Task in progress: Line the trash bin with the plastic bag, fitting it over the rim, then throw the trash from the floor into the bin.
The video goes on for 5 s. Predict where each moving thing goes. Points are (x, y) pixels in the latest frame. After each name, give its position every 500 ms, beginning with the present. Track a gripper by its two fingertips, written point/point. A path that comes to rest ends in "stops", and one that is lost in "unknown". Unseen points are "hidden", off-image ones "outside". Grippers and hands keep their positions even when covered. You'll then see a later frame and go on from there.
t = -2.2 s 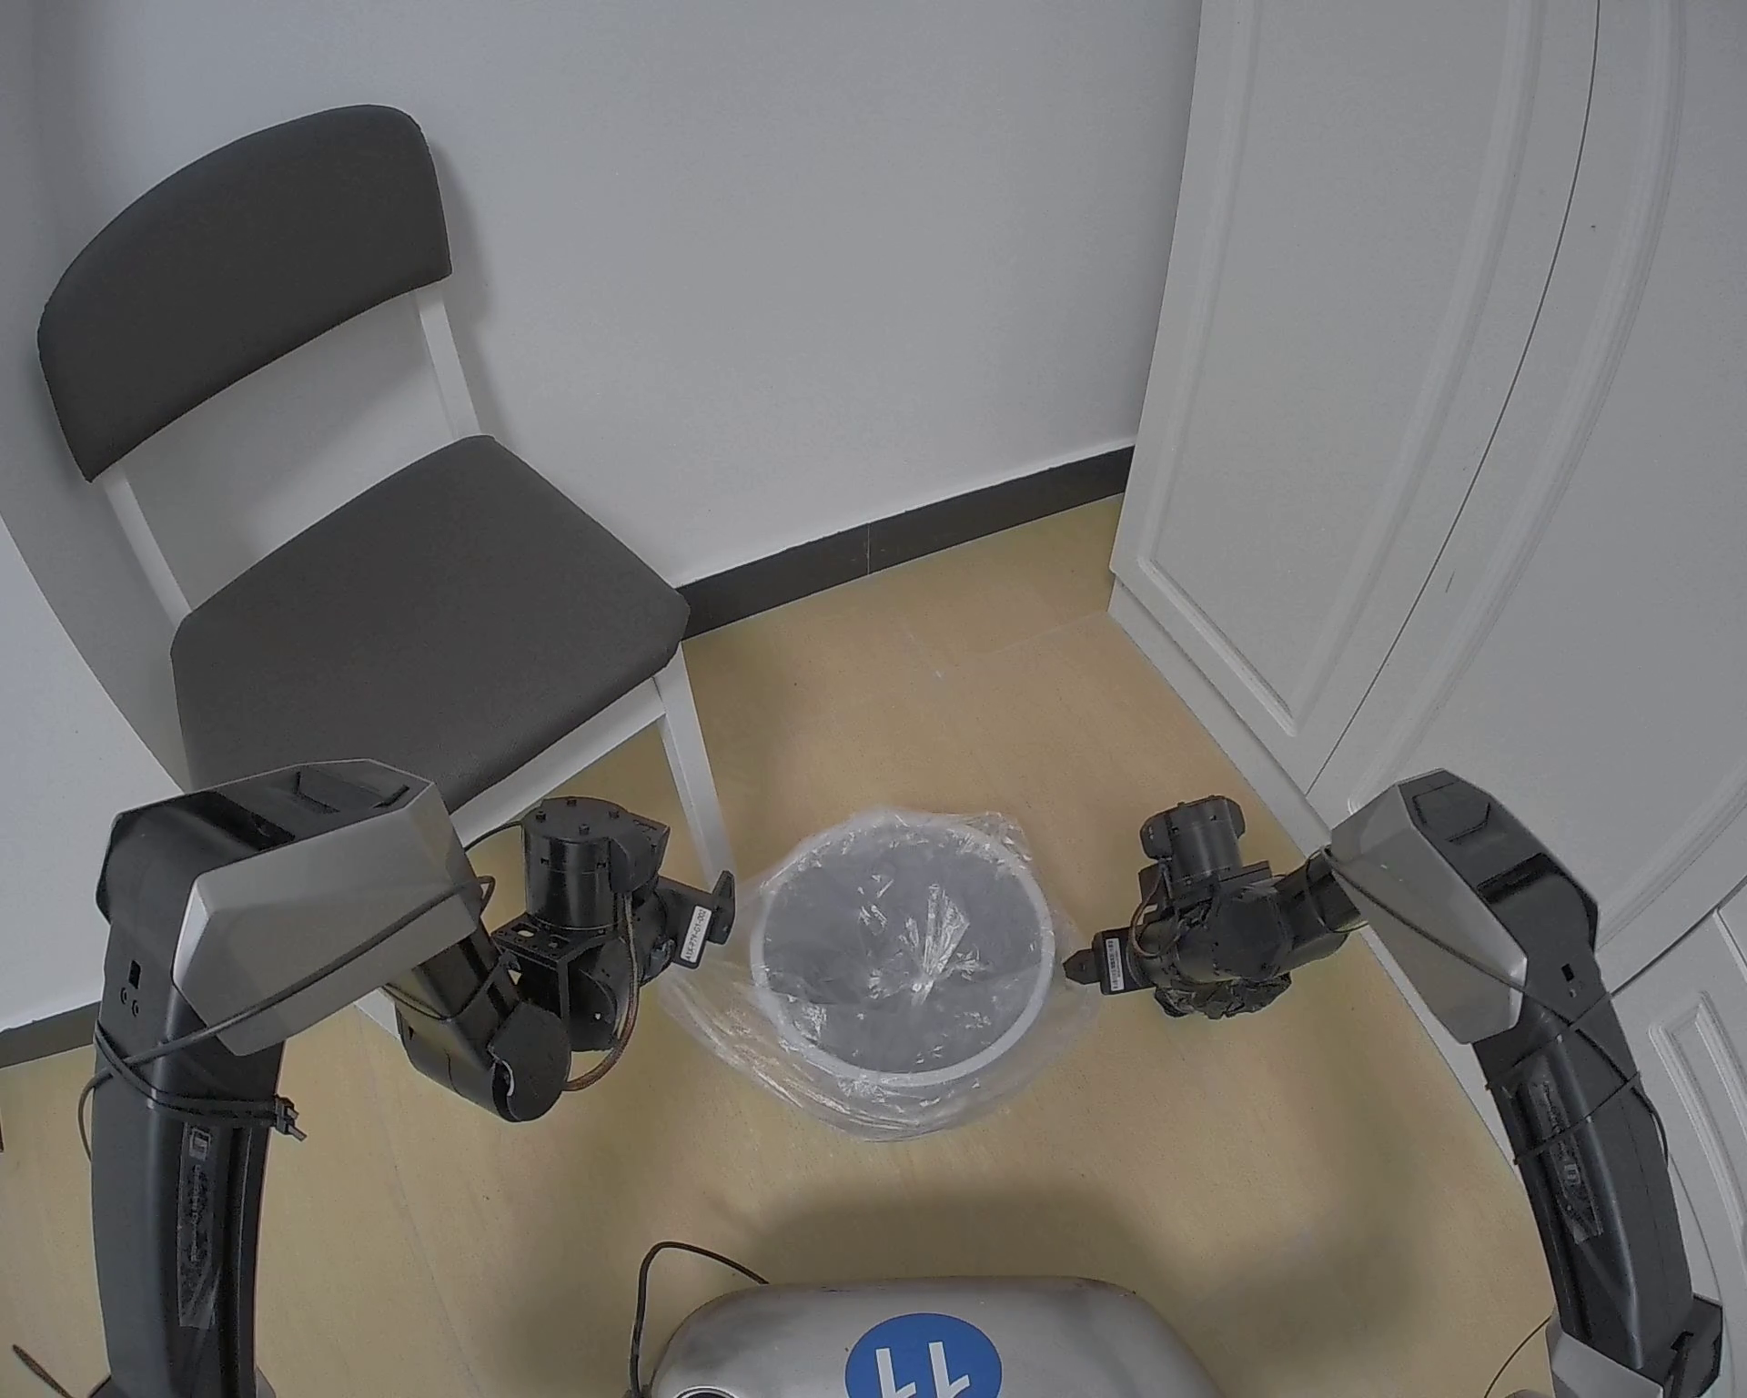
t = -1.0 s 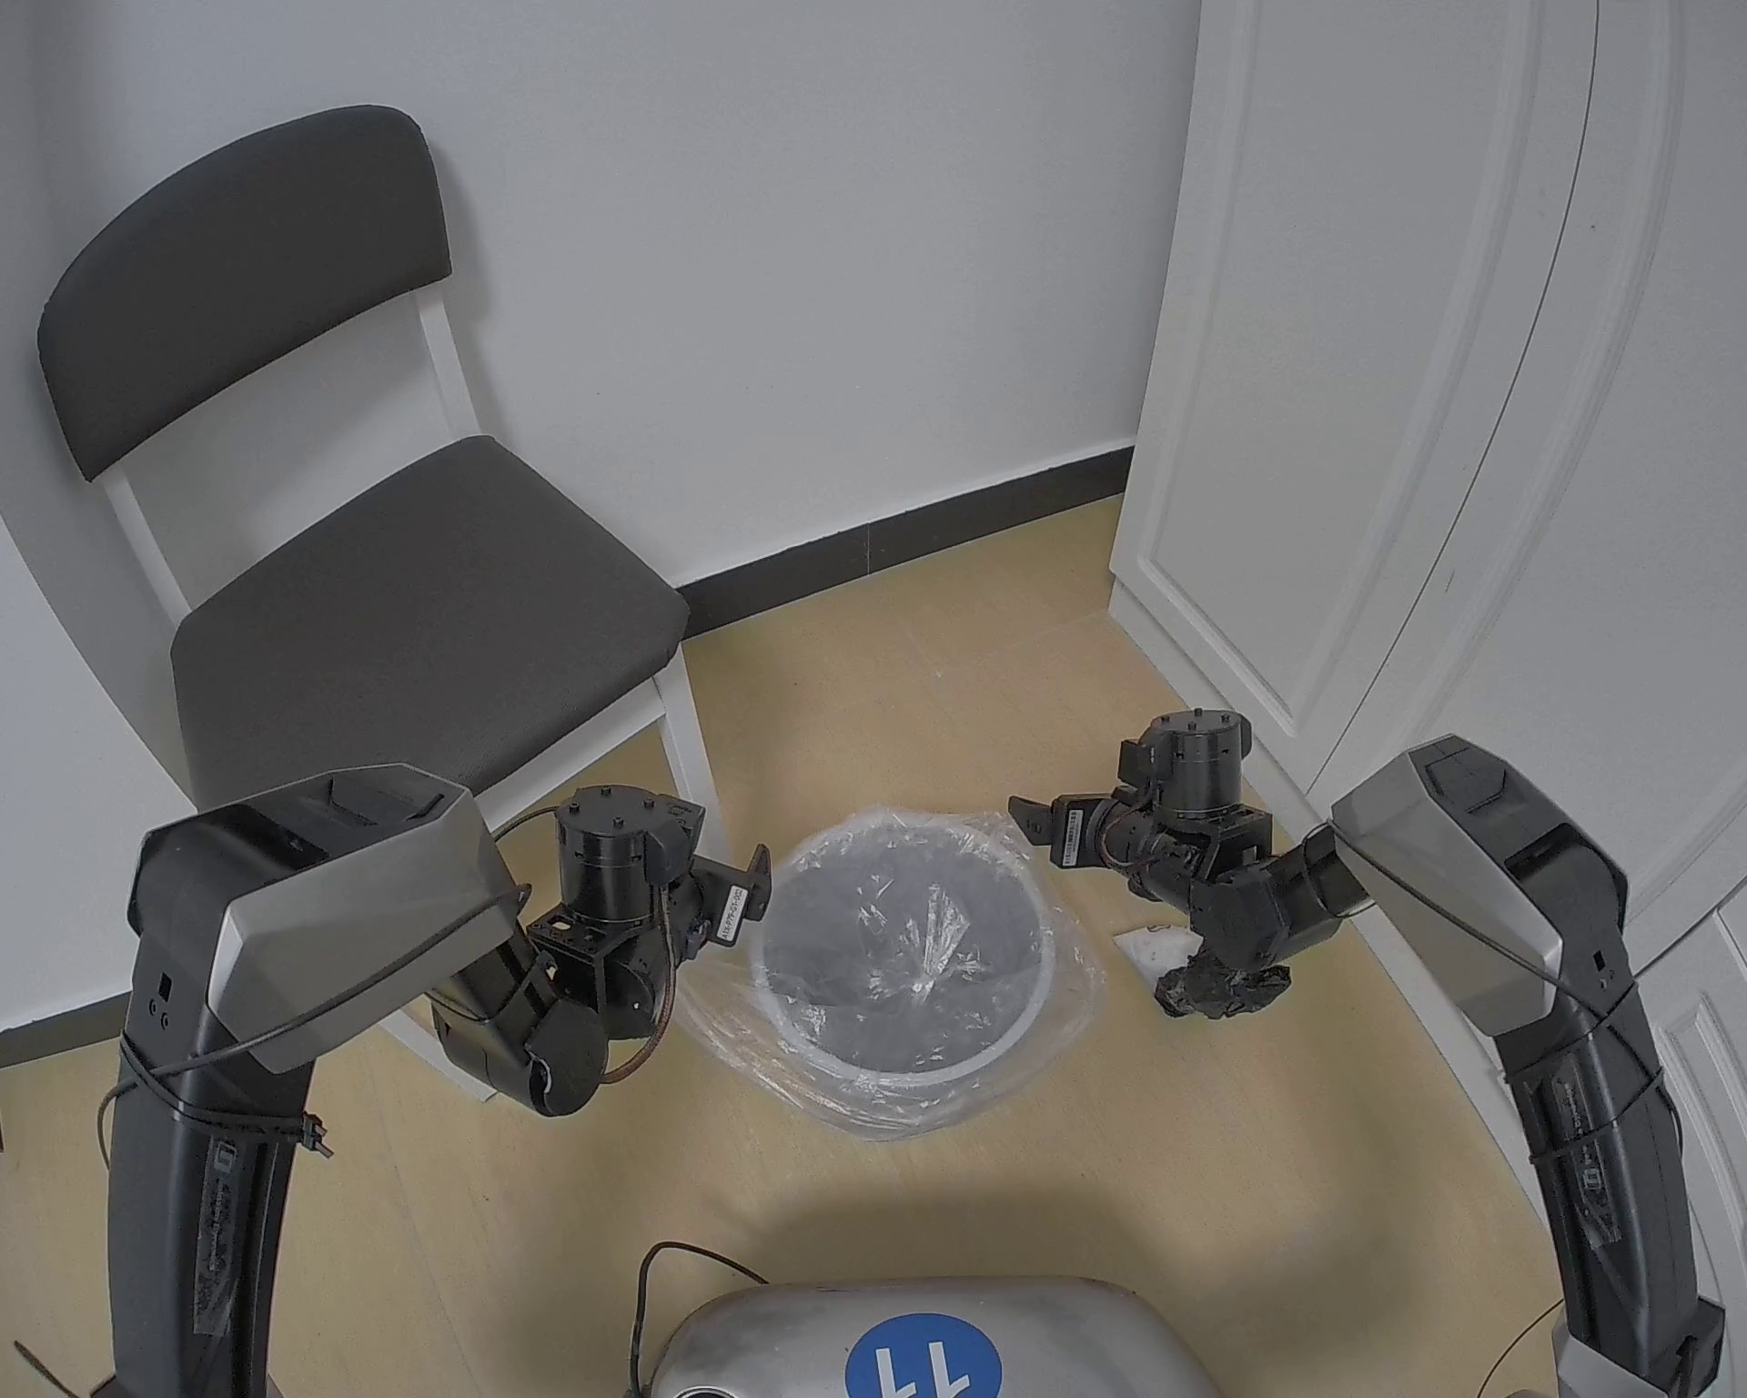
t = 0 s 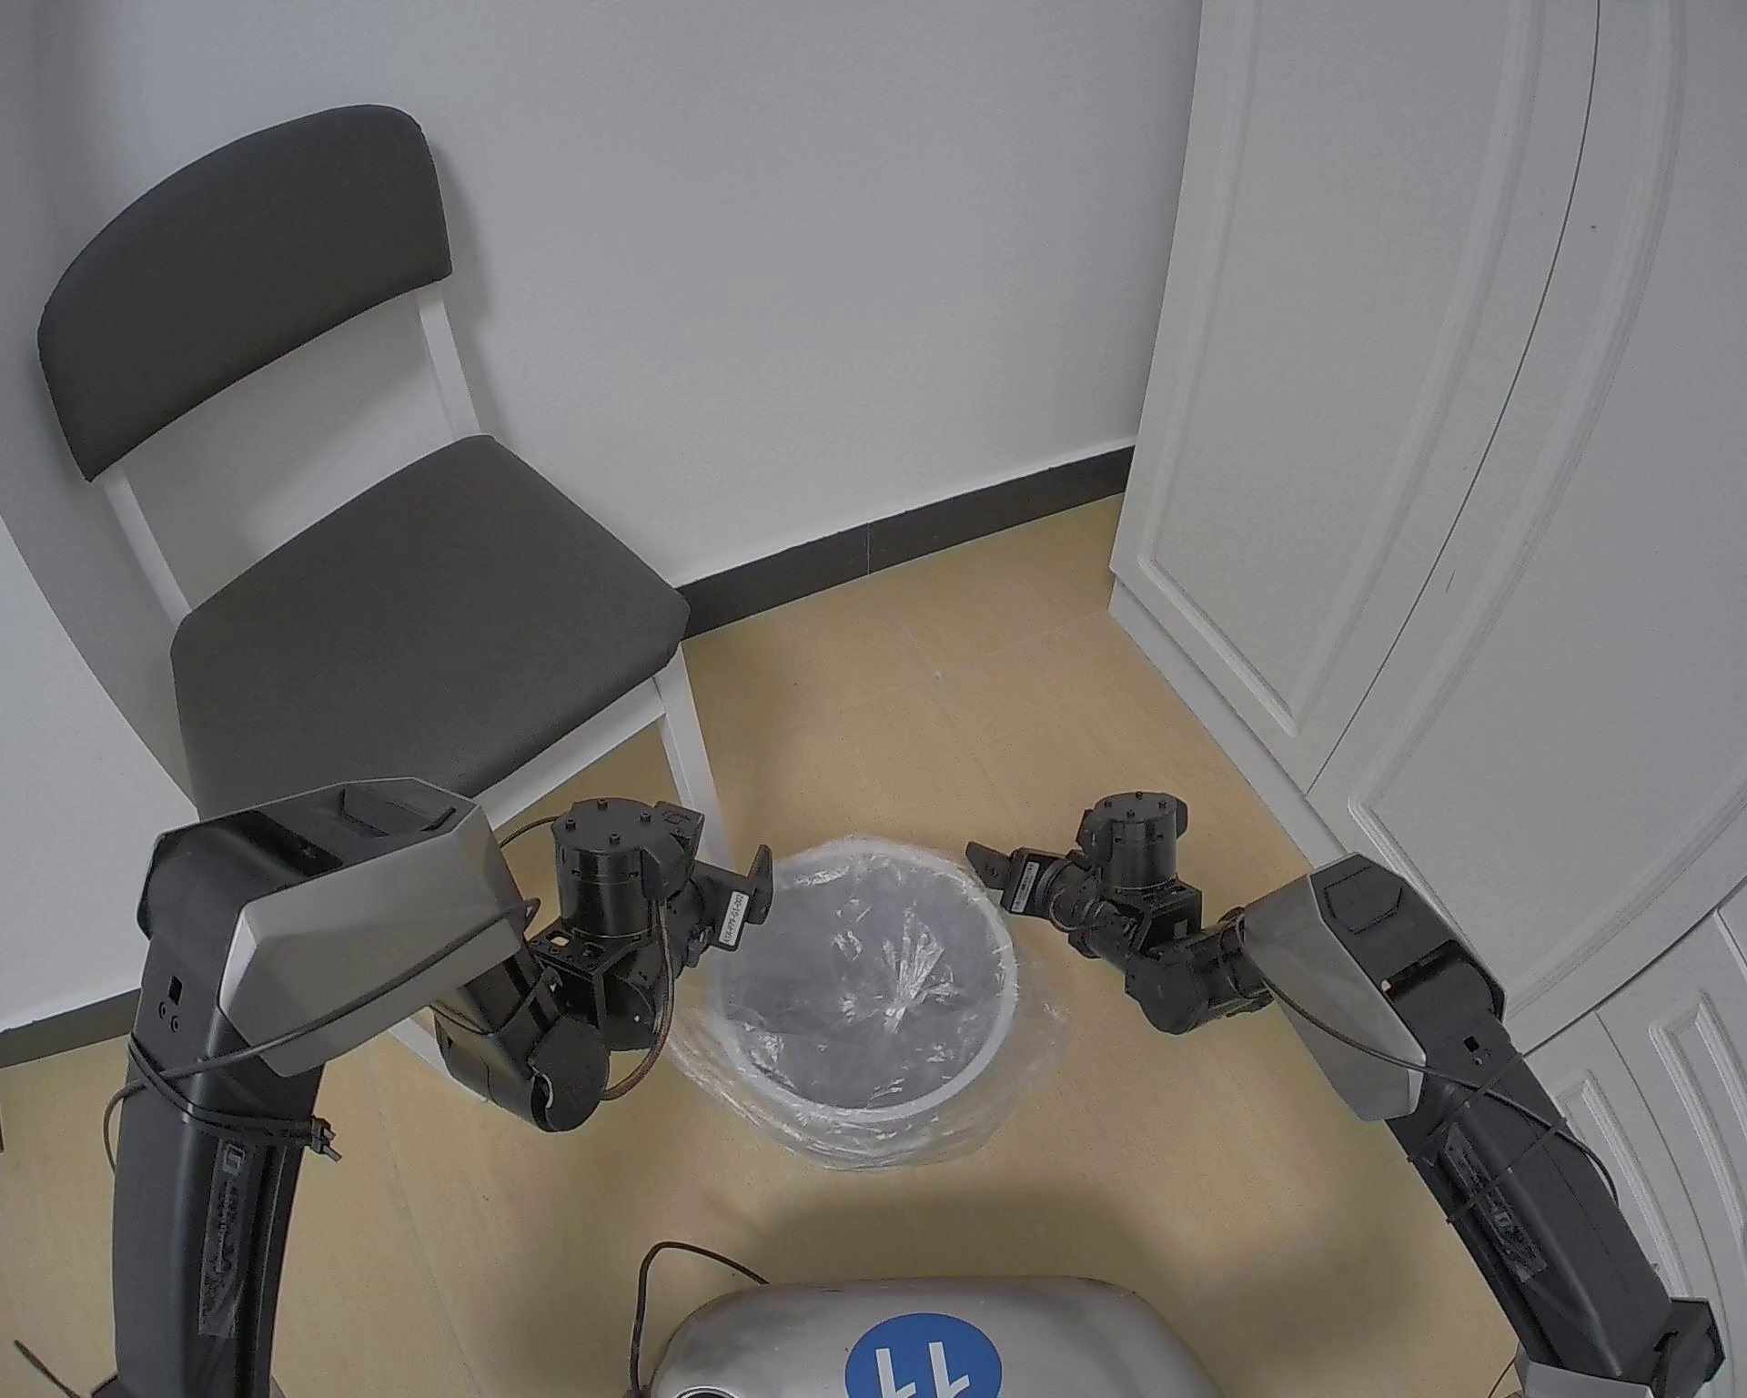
gray trash bin with white rim: (865, 988) (863, 988) (861, 988) (865, 986) (893, 976) (913, 971) (928, 969) stops
clear plastic bag: (865, 1002) (862, 1003) (859, 1004) (862, 1003) (888, 995) (907, 989) (923, 986) stops
robot's left gripper: (633, 810)/(757, 851) (628, 821)/(750, 862) (587, 891)/(705, 936) (565, 924)/(676, 966) (611, 886)/(717, 927) (661, 852)/(767, 888) (610, 877)/(724, 903) (631, 904)/(747, 937) (637, 890)/(744, 923) stops
robot's right gripper: (975, 846)/(1062, 861) (986, 787)/(1077, 808) (951, 792)/(1057, 794) (955, 777)/(1064, 774) (972, 798)/(1079, 791) (971, 822)/(1078, 812) (974, 825)/(1082, 814) (978, 831)/(1086, 818) (994, 827)/(1099, 815) (990, 854)/(1093, 840) (989, 867)/(1091, 852)

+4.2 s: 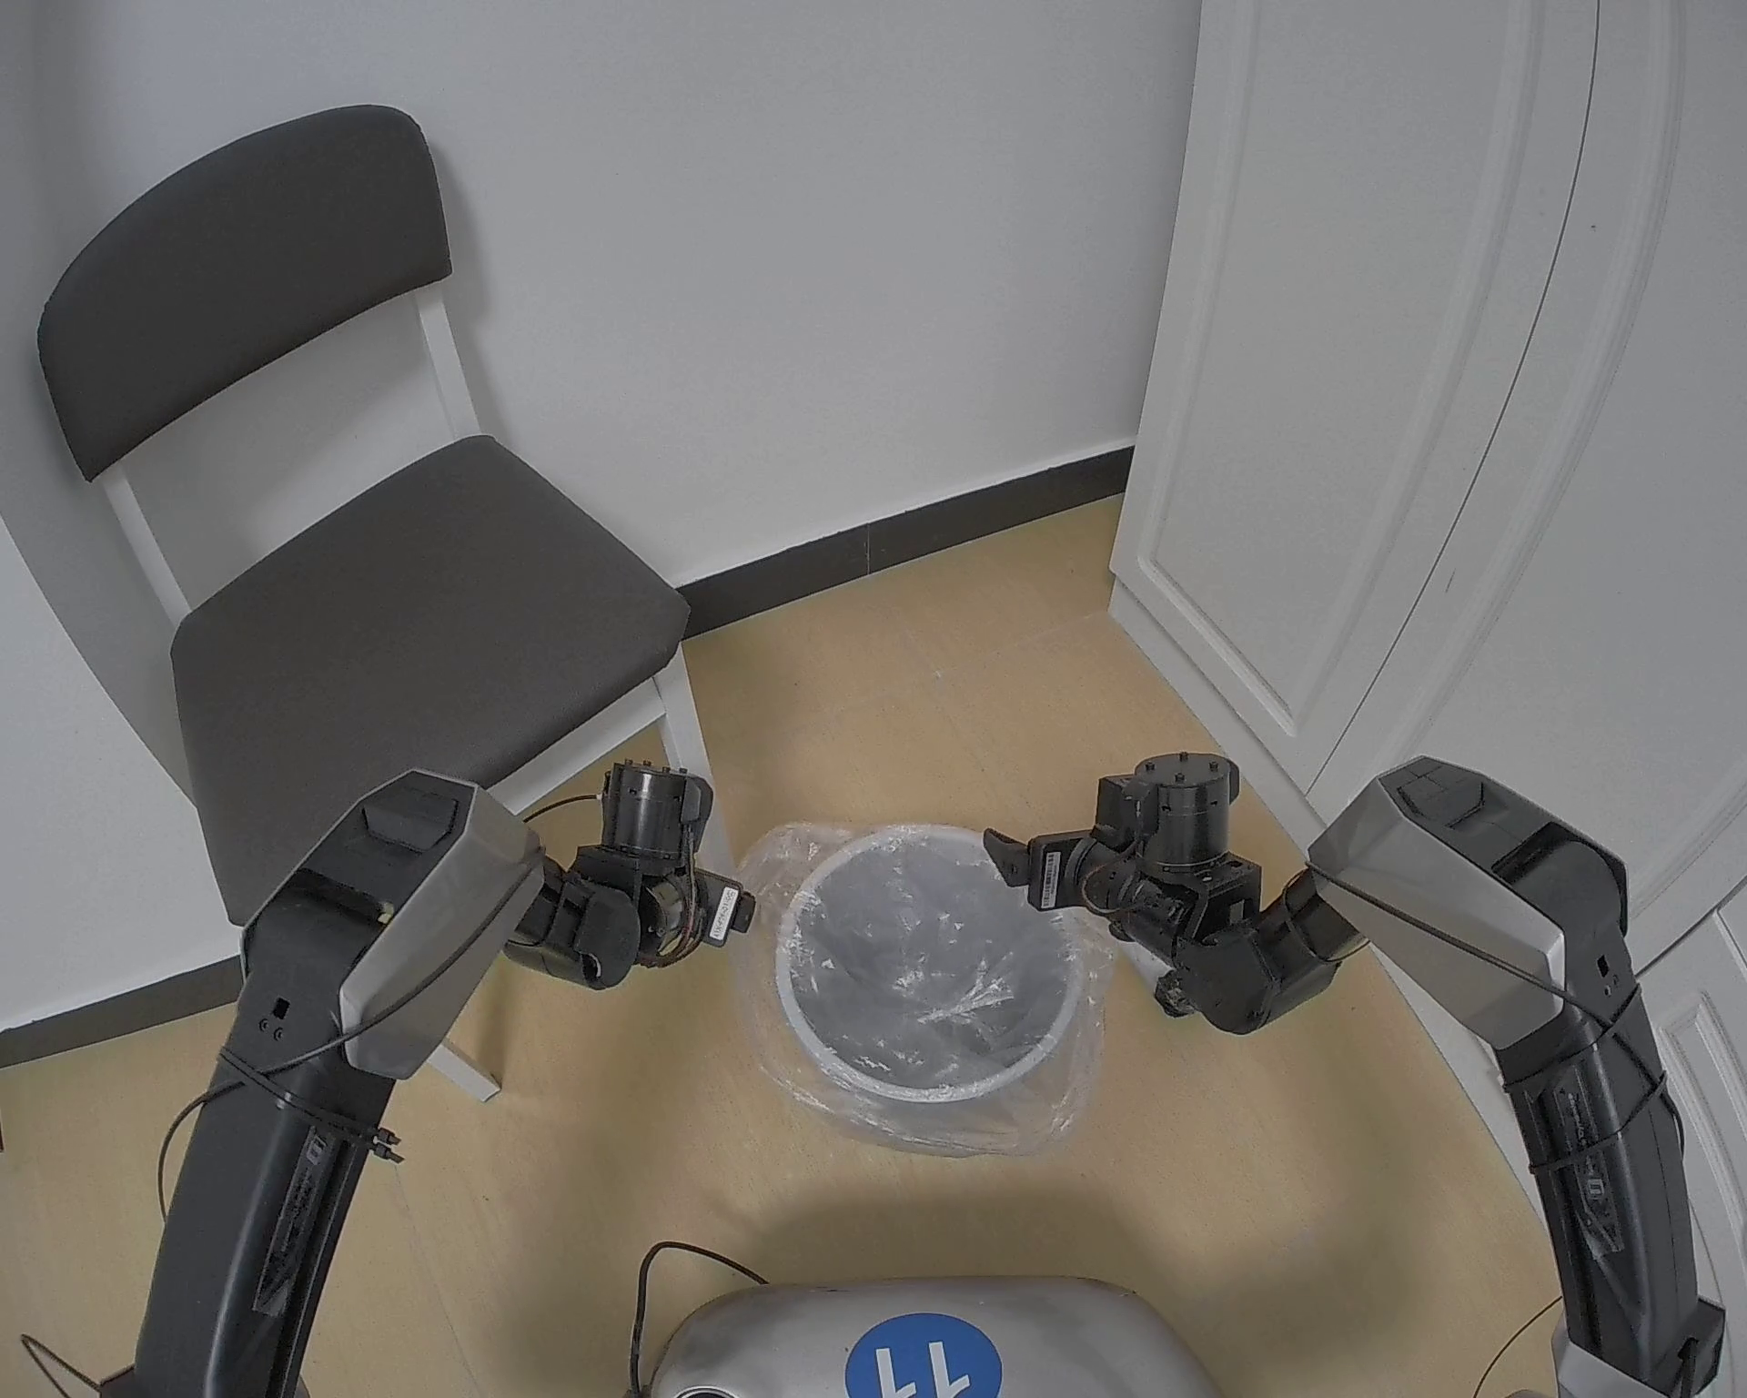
robot's left gripper: (636, 860)/(738, 896) (655, 908)/(749, 947) (633, 867)/(732, 905) (624, 831)/(739, 877) (705, 872)/(831, 928) (760, 910)/(881, 971) (784, 905)/(893, 971) (755, 926)/(851, 997) (725, 961)/(822, 1034) (738, 946)/(840, 1017) (742, 953)/(844, 1024)
robot's right gripper: (993, 835)/(1097, 822) (989, 863)/(1091, 848) (988, 862)/(1091, 847) (992, 838)/(1095, 825) (1002, 835)/(1103, 825) (1013, 836)/(1112, 828) (1014, 832)/(1113, 825) (1016, 823)/(1116, 816) (1021, 825)/(1121, 817) (1055, 851)/(1155, 836) (1050, 920)/(1150, 877)

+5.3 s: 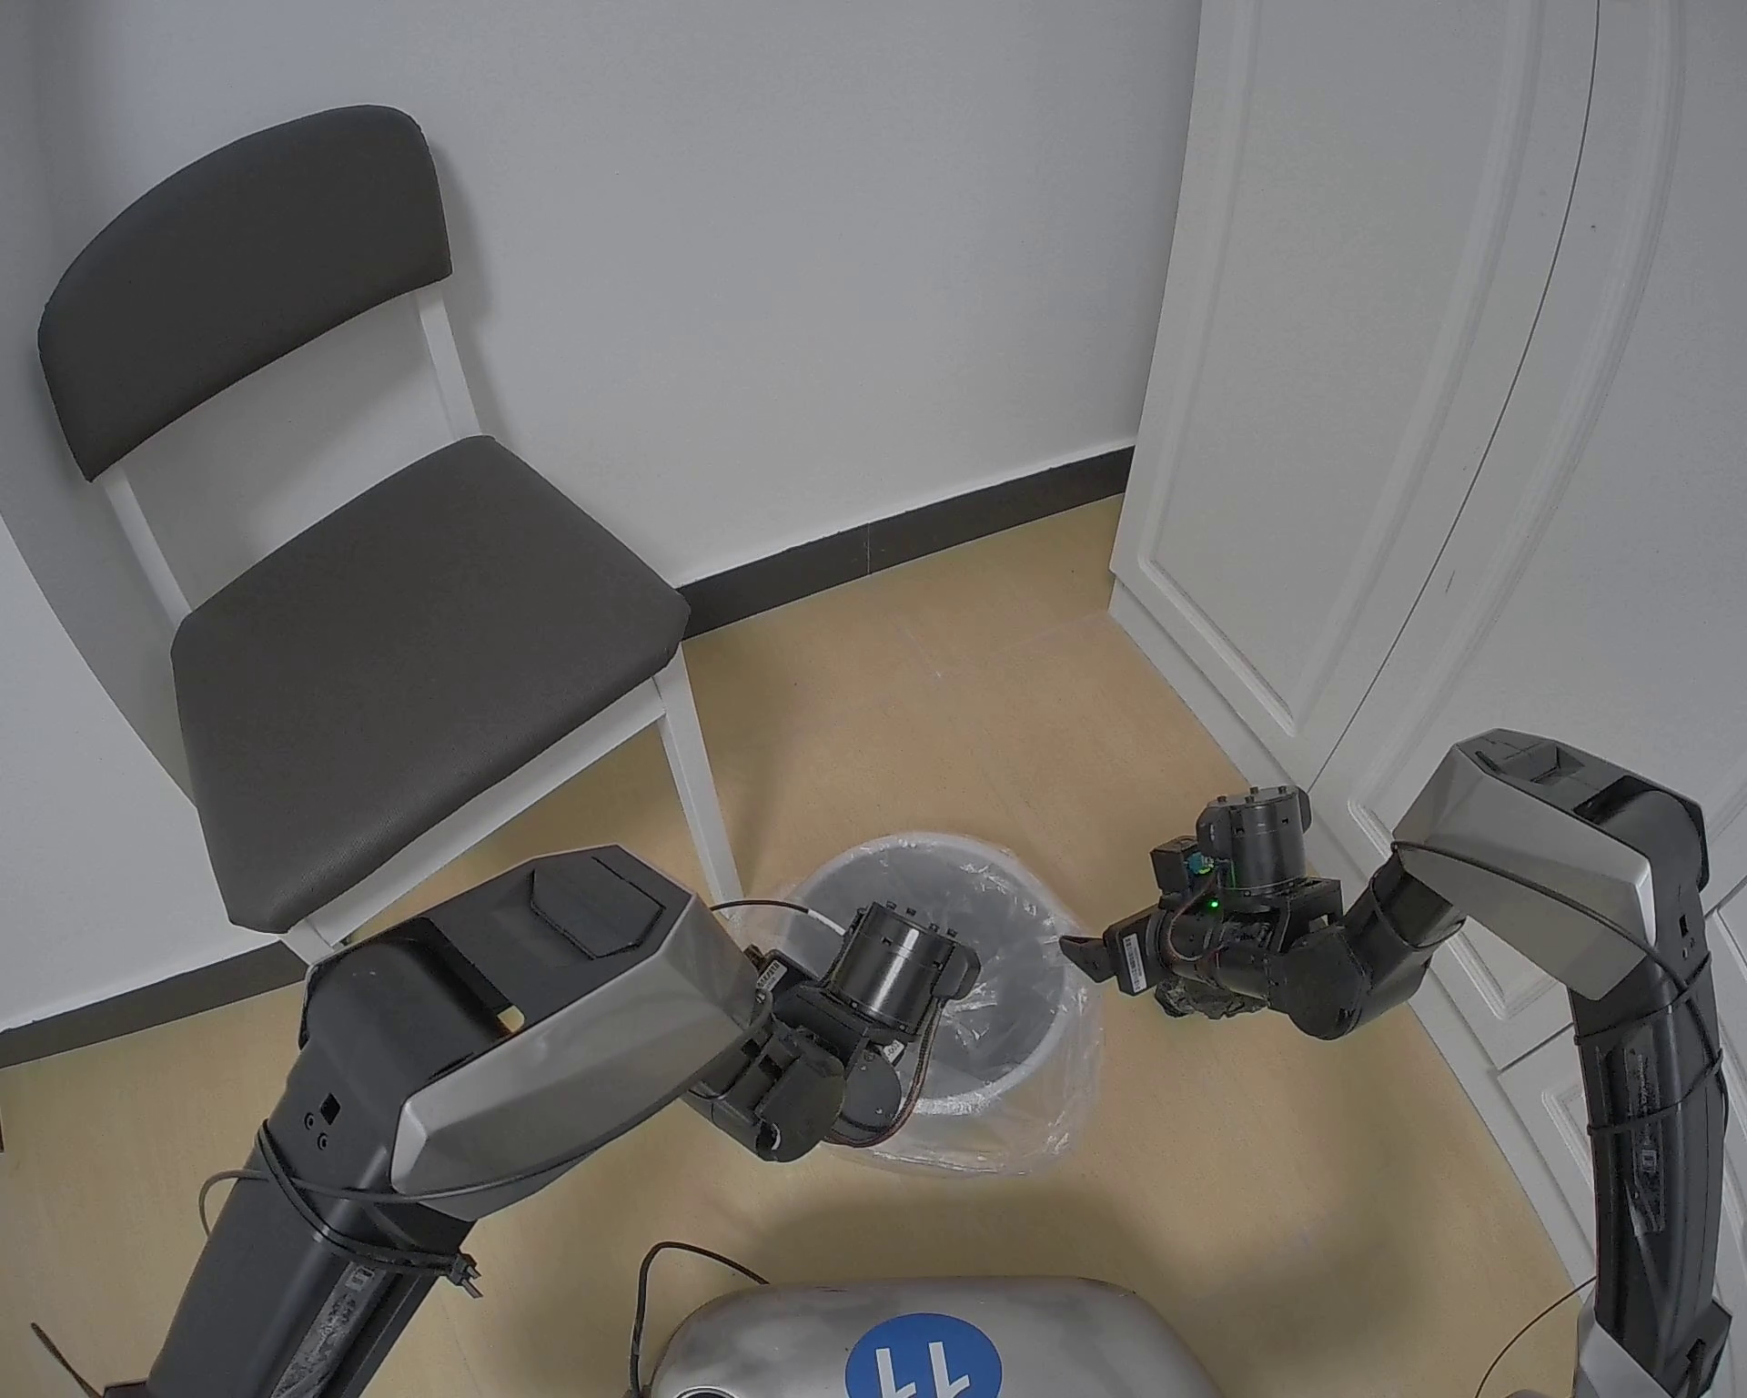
robot's left gripper: (752, 956)/(854, 1025) (753, 963)/(855, 1032) (755, 965)/(856, 1035) (757, 965)/(859, 1035) (757, 966)/(859, 1036) (757, 965)/(860, 1034) (758, 960)/(860, 1028) (765, 959)/(868, 1028) (777, 957)/(880, 1025) stops
robot's right gripper: (1071, 940)/(1168, 894) (1090, 924)/(1186, 880) (1088, 937)/(1181, 894) (1074, 955)/(1166, 914) (1099, 922)/(1191, 881) (1100, 947)/(1190, 906) (1075, 944)/(1166, 929) (1053, 947)/(1142, 937) (1111, 885)/(1200, 863) (1118, 908)/(1206, 894) (1051, 951)/(1140, 941)

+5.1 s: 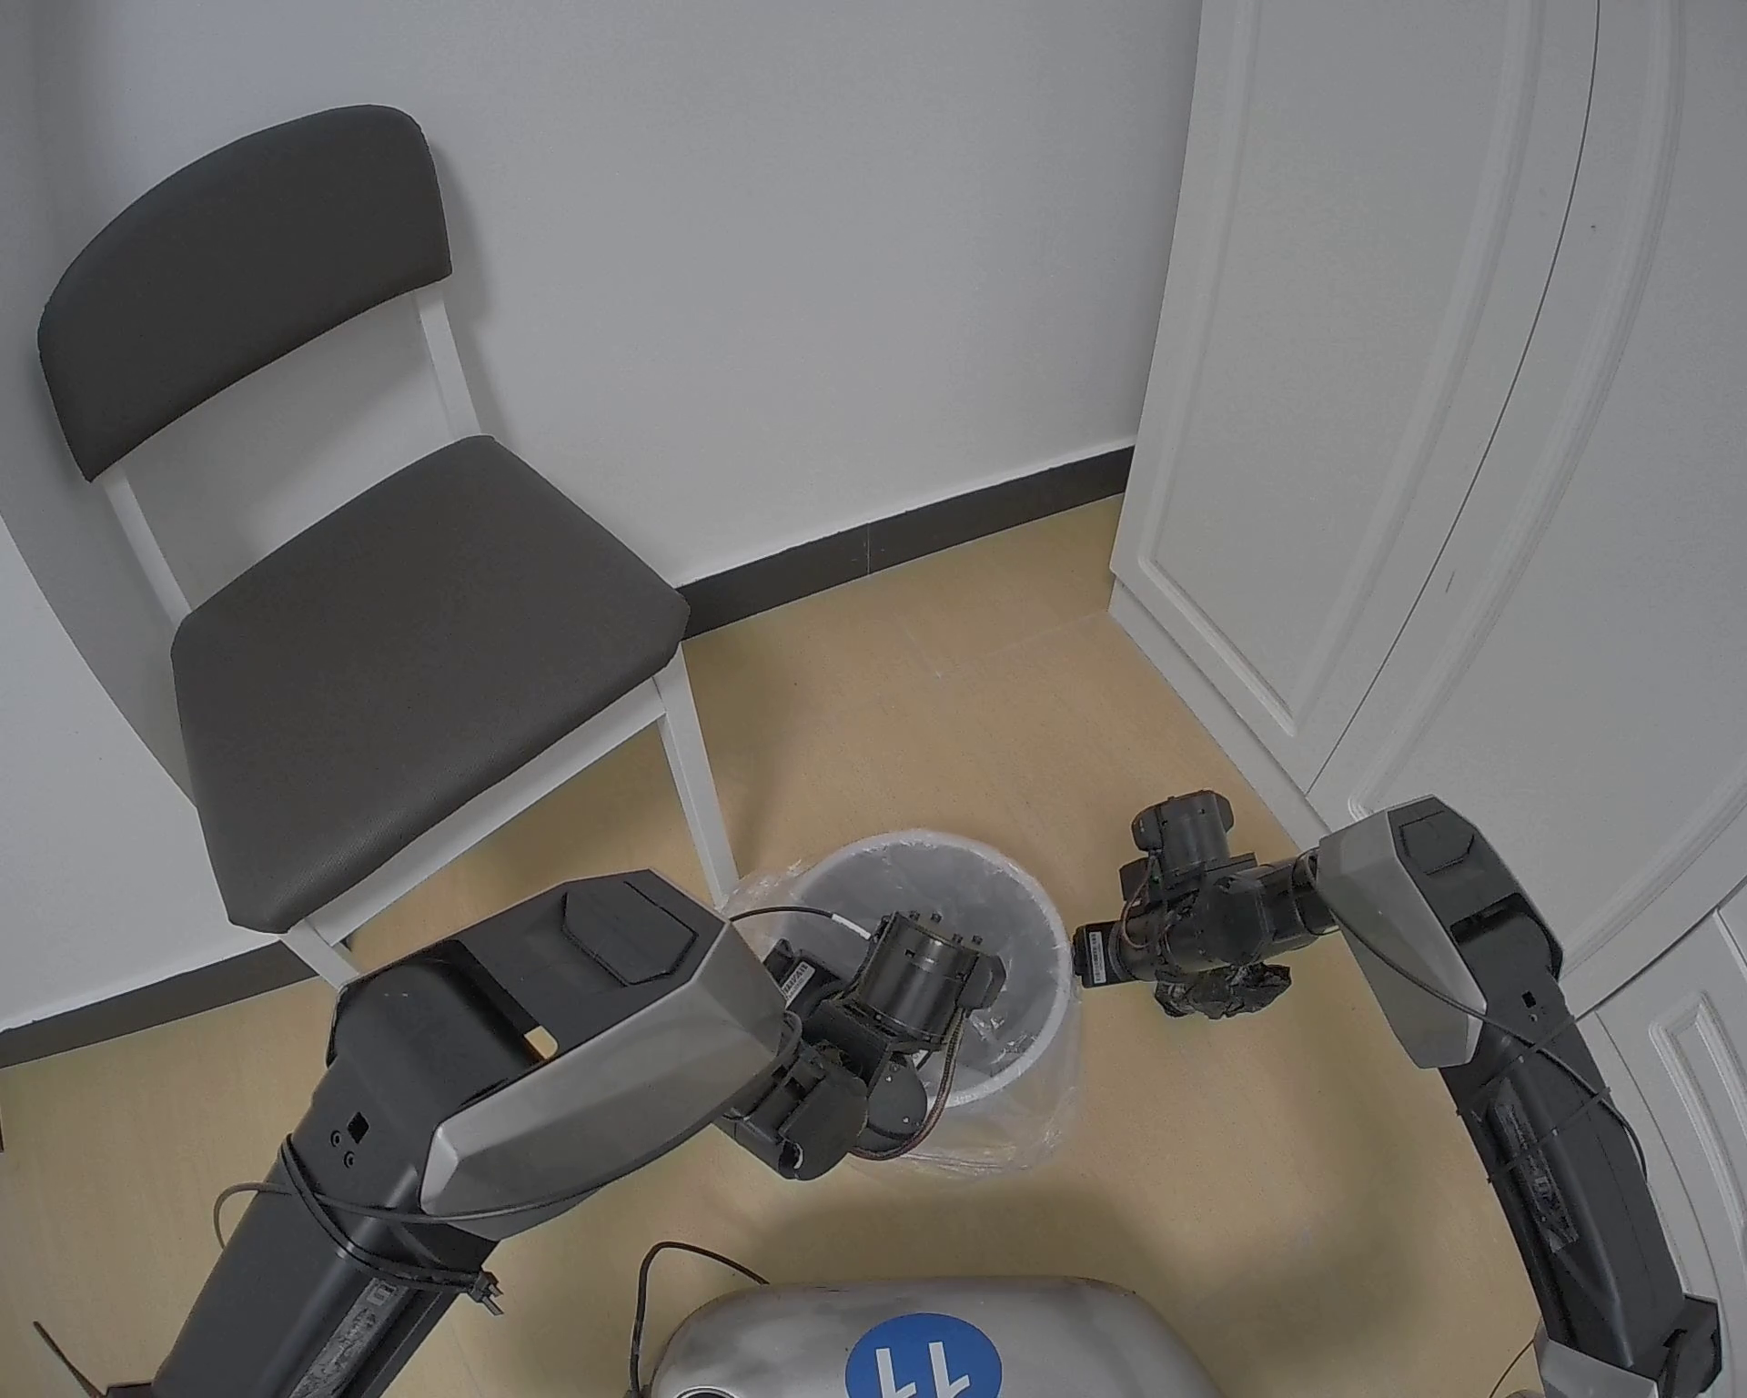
robot's left gripper: (782, 949)/(888, 1014) (784, 946)/(891, 1010) (787, 863)/(910, 932) (736, 852)/(886, 914) (539, 828)/(724, 858) (368, 853)/(545, 864) (362, 860)/(532, 865) (336, 868)/(499, 868) (340, 913)/(500, 920) (350, 933)/(510, 944) (363, 952)/(522, 964)
robot's right gripper: (1044, 966)/(1133, 954) (1062, 959)/(1153, 949) (1139, 910)/(1231, 906) (1200, 905)/(1300, 895) (1314, 886)/(1431, 872) (1404, 975)/(1521, 955) (1417, 971)/(1534, 953) (1334, 847)/(1439, 861) (1248, 920)/(1337, 944) (1202, 912)/(1288, 929) (1177, 962)/(1264, 974)

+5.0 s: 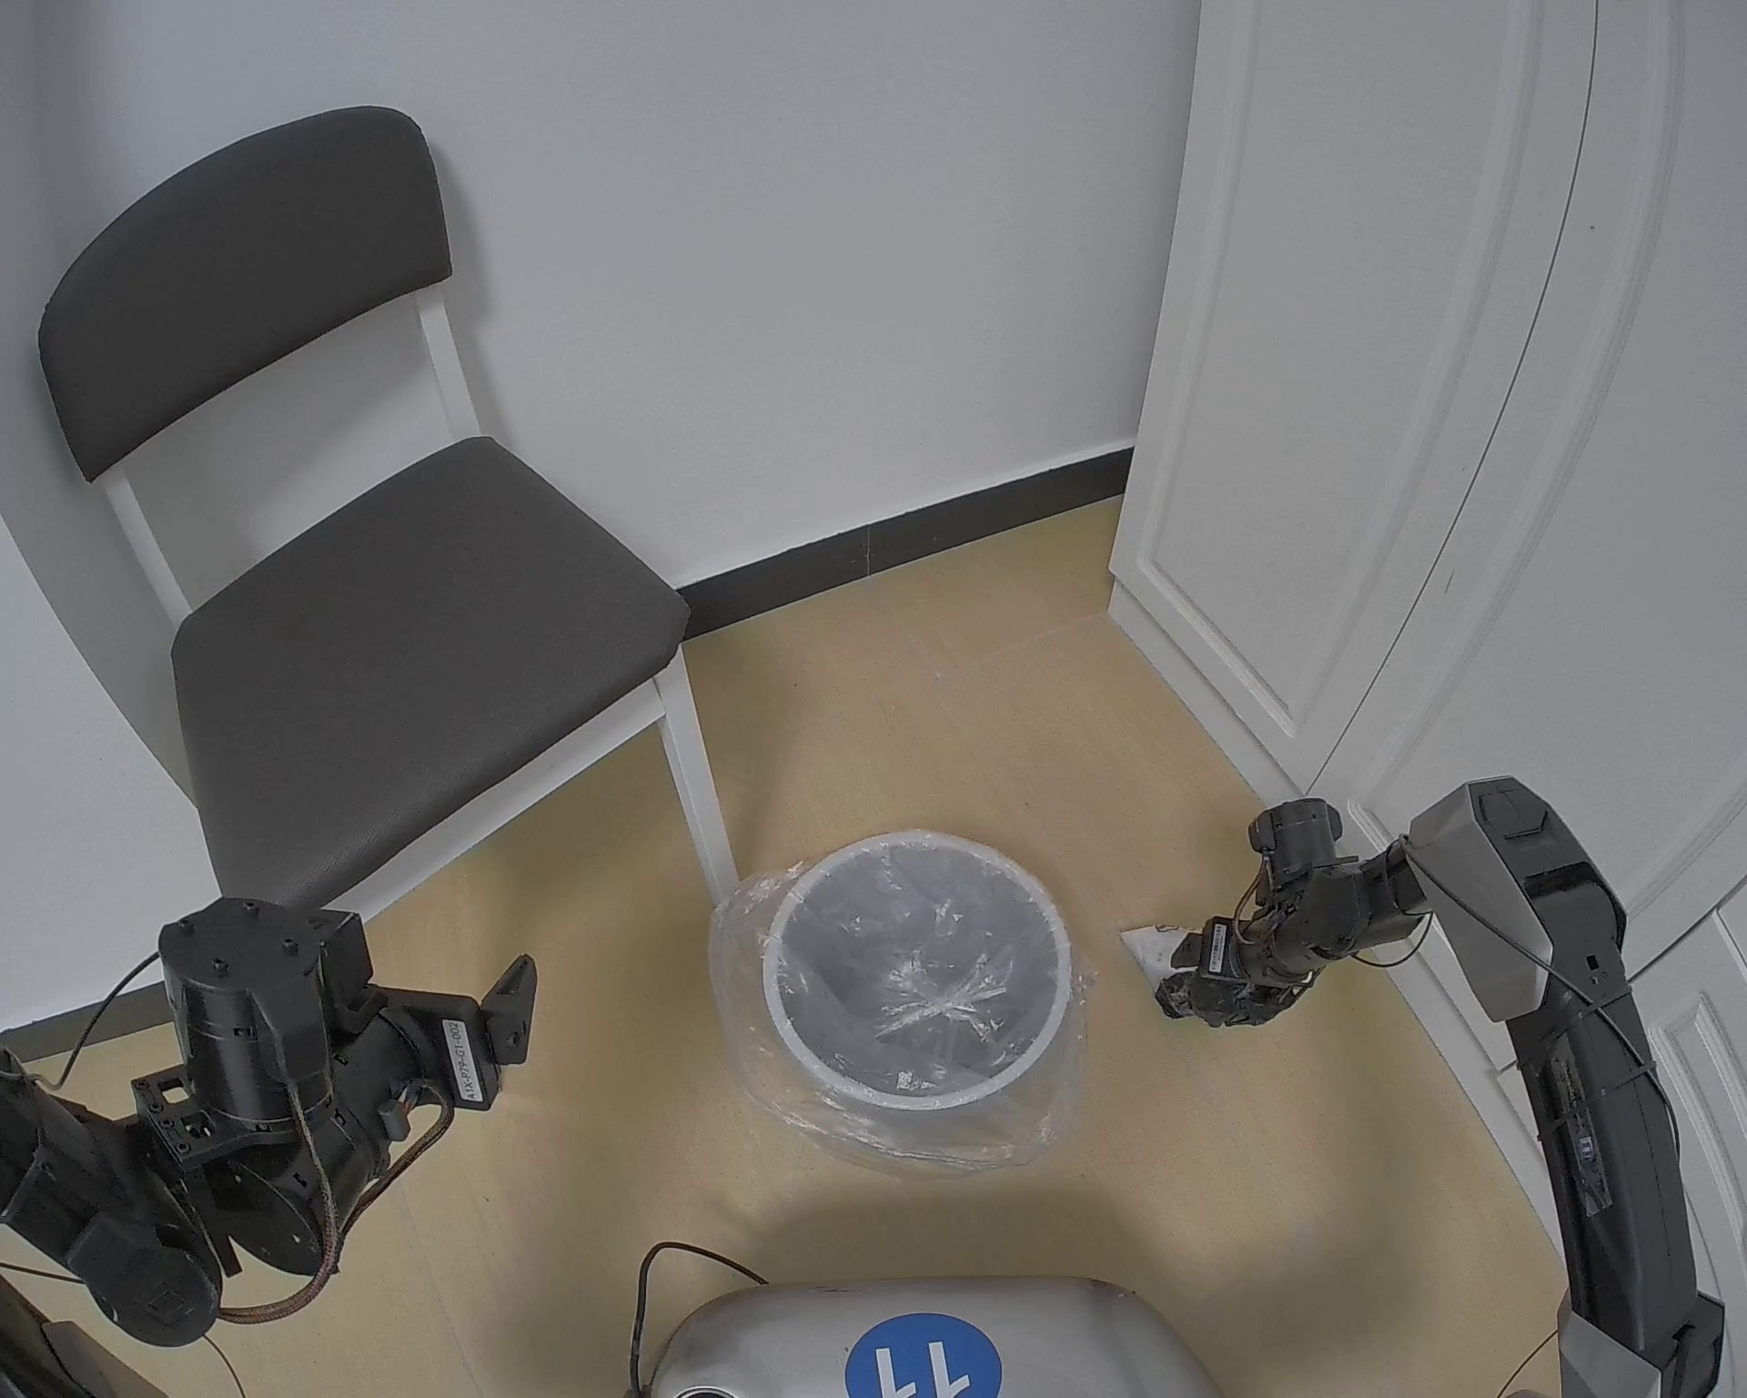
crumpled black wrapper with white label: (1206, 975) (1216, 988) (1223, 1002) (1223, 1009) (1216, 984) (1206, 919) (1092, 801) (961, 715) (930, 837) (936, 954) (924, 962)
robot's left gripper: (363, 952)/(522, 964) (370, 963)/(529, 977) (380, 958)/(538, 968) (390, 972)/(547, 984) (392, 975)/(548, 987) (389, 957)/(550, 970) (356, 906)/(524, 922) (343, 886)/(514, 903) (344, 886)/(515, 904) (346, 890)/(518, 908) (357, 909)/(527, 932)
robot's right gripper: (1177, 962)/(1264, 974) (1187, 958)/(1274, 972) (1196, 991)/(1285, 1001) (1244, 1018)/(1250, 1019) (1238, 1004)/(1242, 1004) (1230, 941)/(1235, 943) (1179, 732)/(1183, 737) (984, 704)/(989, 711) (933, 830)/(939, 836) (945, 958)/(952, 962) (929, 968)/(934, 972)

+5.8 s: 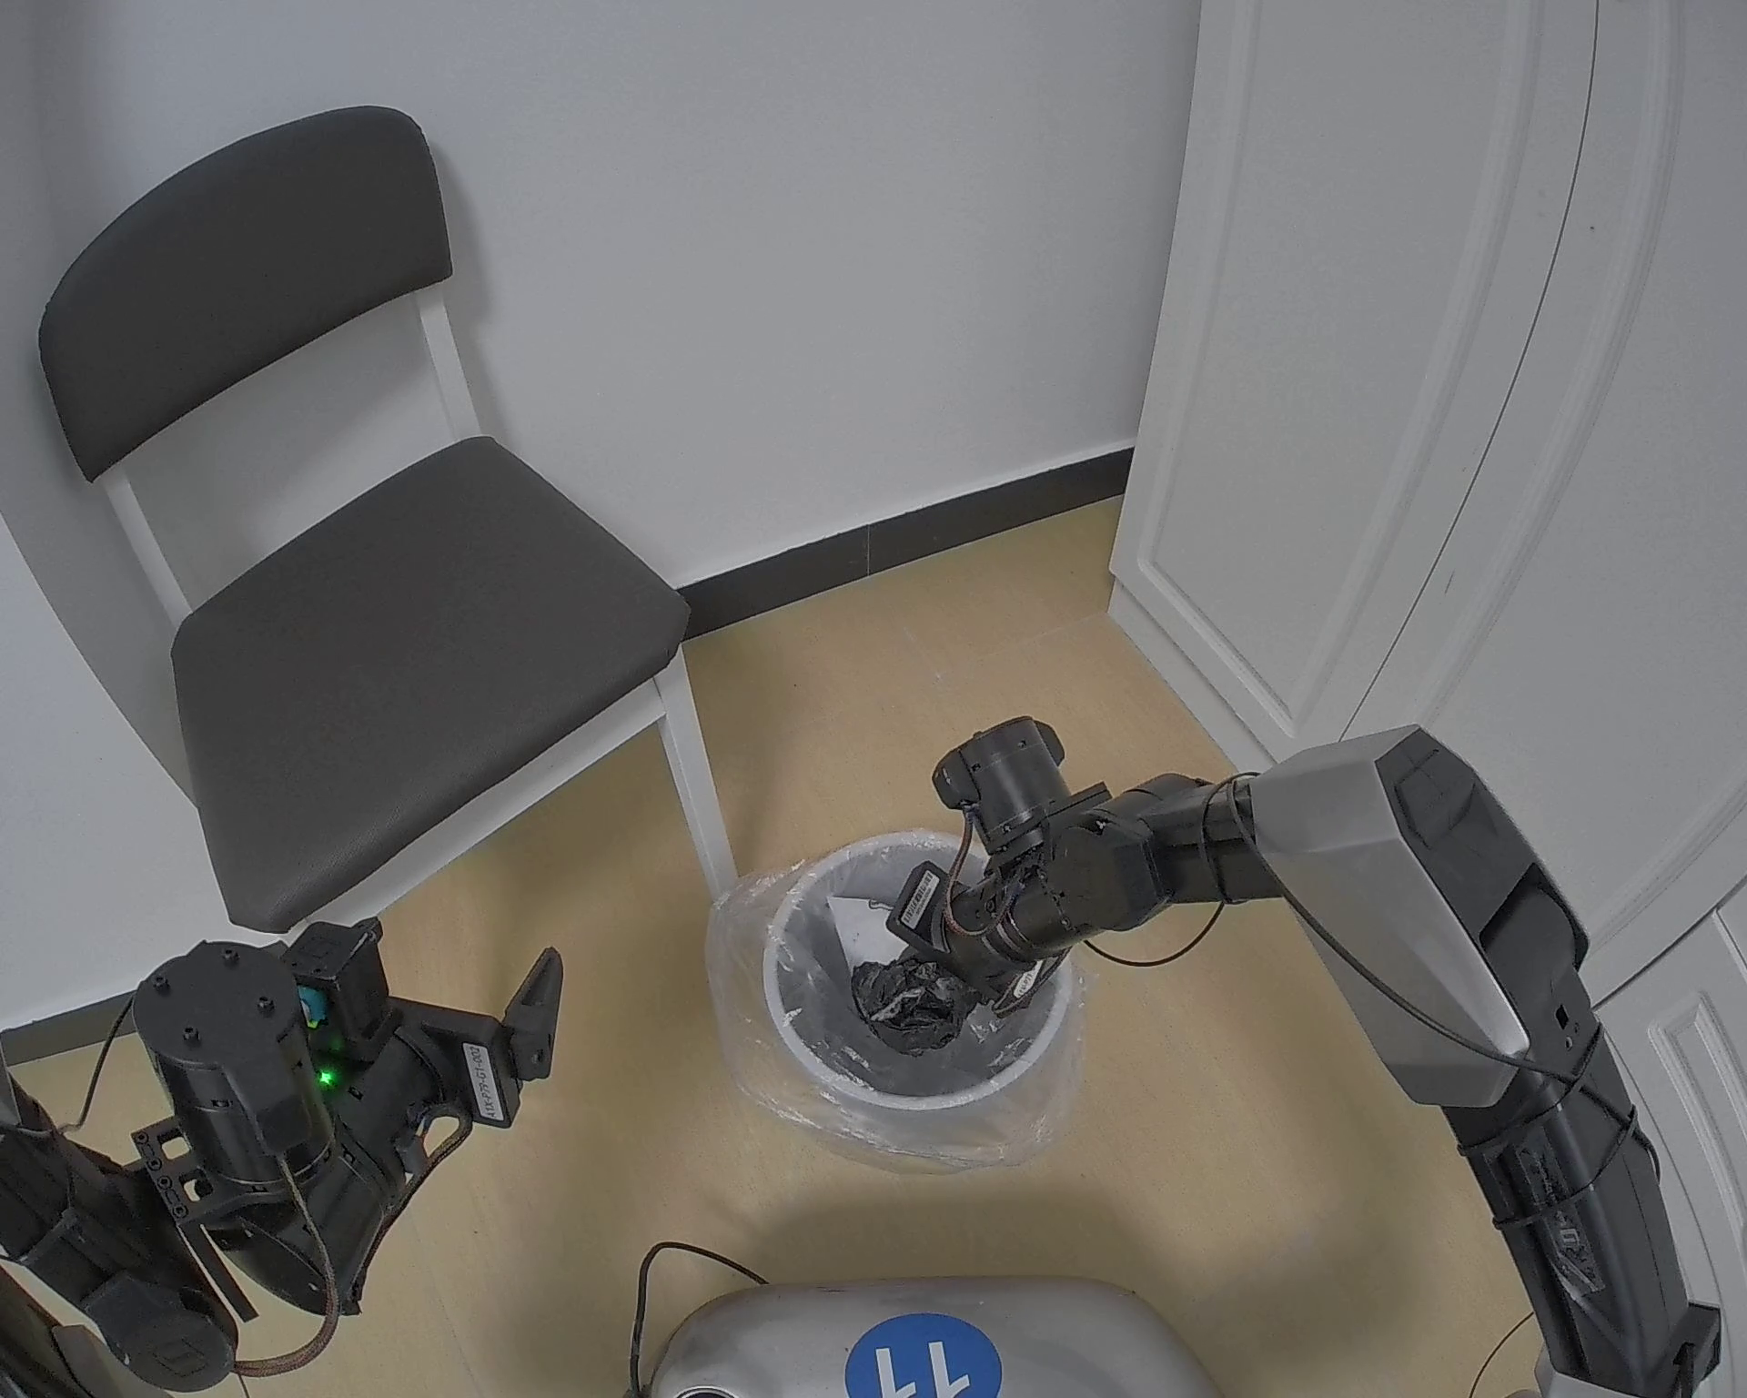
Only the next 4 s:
crumpled black wrapper with white label: (904, 975) (910, 998) (914, 1016) stops
robot's left gripper: (377, 930)/(546, 958) (377, 931)/(546, 958) (378, 932)/(547, 960) (377, 930)/(547, 957) (348, 910)/(521, 937) (268, 847)/(446, 878) (46, 645)/(203, 611) outside/(3, 546) outside
robot's right gripper: (907, 963)/(913, 967) (897, 993)/(908, 999) (847, 937)/(952, 999) (881, 919)/(1003, 960) (1004, 932)/(1129, 891) (1263, 754)/(1399, 725) (1525, 629)/(1634, 668) (1709, 593)/outside outside

